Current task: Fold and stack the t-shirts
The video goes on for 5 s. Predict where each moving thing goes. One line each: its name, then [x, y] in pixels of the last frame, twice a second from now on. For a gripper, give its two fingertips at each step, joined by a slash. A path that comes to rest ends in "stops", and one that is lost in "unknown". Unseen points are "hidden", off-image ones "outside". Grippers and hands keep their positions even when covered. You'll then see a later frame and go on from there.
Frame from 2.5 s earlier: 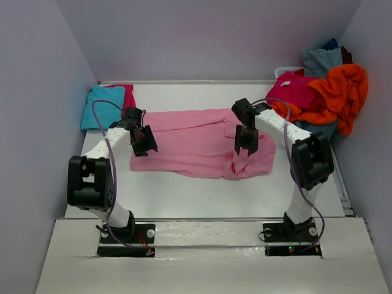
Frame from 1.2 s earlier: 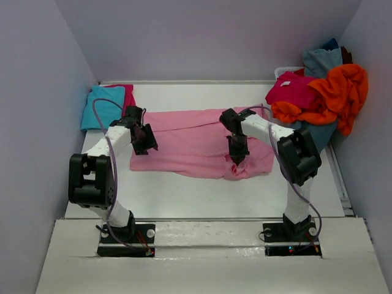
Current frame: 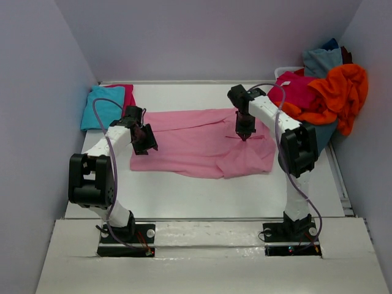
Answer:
robot's left gripper: [148, 153]/[157, 149] [148, 153]/[157, 149] [148, 153]/[157, 150] [143, 156]/[152, 151] [128, 166]/[138, 158] [129, 167]/[137, 158] [127, 168]/[135, 160] [132, 171]/[138, 163] [134, 164]/[134, 164] [136, 148]/[136, 148] [144, 145]/[144, 145]
robot's right gripper: [245, 140]/[245, 140] [247, 140]/[248, 140] [255, 140]/[255, 140] [253, 139]/[254, 139] [253, 145]/[253, 145] stops

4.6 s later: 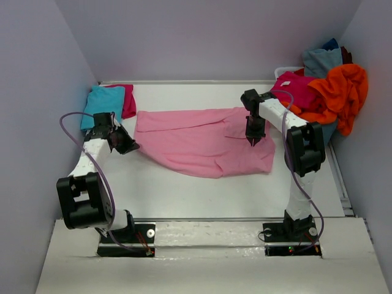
robot's left gripper: [138, 146]/[138, 146] [145, 146]/[145, 146] [147, 143]/[147, 143] [144, 145]/[152, 139] [140, 138]/[150, 131] [141, 153]/[150, 146] [140, 153]/[149, 145] [142, 155]/[150, 147] [142, 152]/[151, 144] [142, 151]/[151, 143] [141, 147]/[150, 139]

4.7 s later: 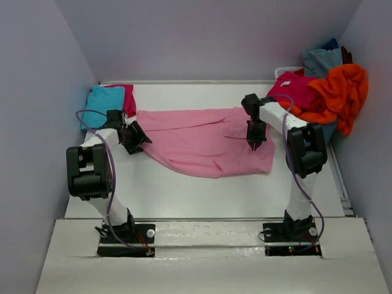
robot's right gripper: [255, 149]/[255, 149] [255, 150]/[255, 151] [255, 150]/[255, 150] [255, 150]/[255, 150] [255, 150]/[256, 150] [255, 150]/[256, 150] [255, 150]/[256, 150] [254, 150]/[255, 150] [248, 142]/[254, 143] [246, 146]/[252, 147] [249, 146]/[249, 146]

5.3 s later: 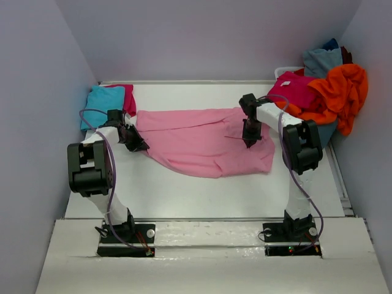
pink t-shirt: [206, 141] [206, 138] [205, 135] [204, 133] [203, 131] stops
robot's left gripper: [148, 147]/[148, 147] [141, 142]/[141, 142] [138, 142]/[138, 142] [137, 134]/[137, 134] [138, 130]/[138, 130] [139, 126]/[139, 126] [140, 124]/[140, 124] [140, 126]/[140, 126] [134, 130]/[145, 123] [132, 118]/[145, 110] [141, 115]/[154, 109]
robot's right gripper: [249, 147]/[249, 147] [254, 131]/[254, 131] [256, 121]/[256, 121] [257, 108]/[257, 108] [263, 101]/[263, 101] [263, 101]/[263, 101] [266, 99]/[266, 99] [264, 100]/[264, 100] [263, 103]/[263, 103] [263, 104]/[263, 104] [261, 108]/[261, 108]

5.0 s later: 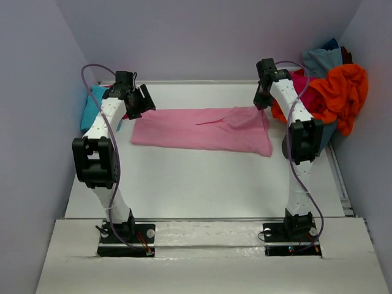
robot's left gripper: [141, 116]/[154, 109] [153, 126]/[166, 121] [163, 130]/[176, 126] [175, 132]/[188, 128] [174, 133]/[187, 130] [173, 133]/[186, 131] [186, 122]/[198, 119] [222, 111]/[229, 106] [236, 118]/[243, 113] [223, 119]/[232, 116] [220, 120]/[230, 119]
robot's right gripper: [261, 108]/[261, 108] [260, 104]/[260, 104] [258, 111]/[258, 111] [254, 123]/[254, 123] [256, 122]/[256, 122] [260, 127]/[260, 127] [260, 134]/[260, 134] stops

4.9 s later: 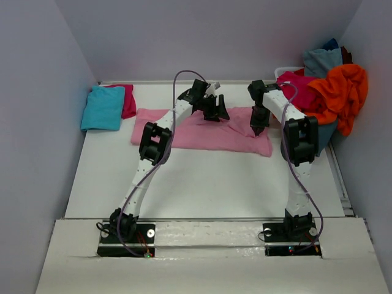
robot's left gripper: [220, 120]/[229, 118] [223, 122]/[233, 121] [220, 115]/[231, 116] [226, 115]/[235, 116] [228, 116]/[236, 117] [228, 122]/[237, 122] [229, 123]/[236, 123] [230, 122]/[234, 122] [231, 122]/[232, 122] [229, 127]/[229, 127] [228, 125]/[228, 125]
robot's right gripper: [258, 135]/[258, 135] [258, 135]/[258, 135] [257, 135]/[257, 135] [257, 133]/[257, 133] [257, 134]/[257, 134] [257, 134]/[257, 134] [257, 134]/[257, 134] [257, 134]/[257, 134] [257, 134]/[257, 134] [256, 123]/[256, 123] [256, 123]/[256, 123]

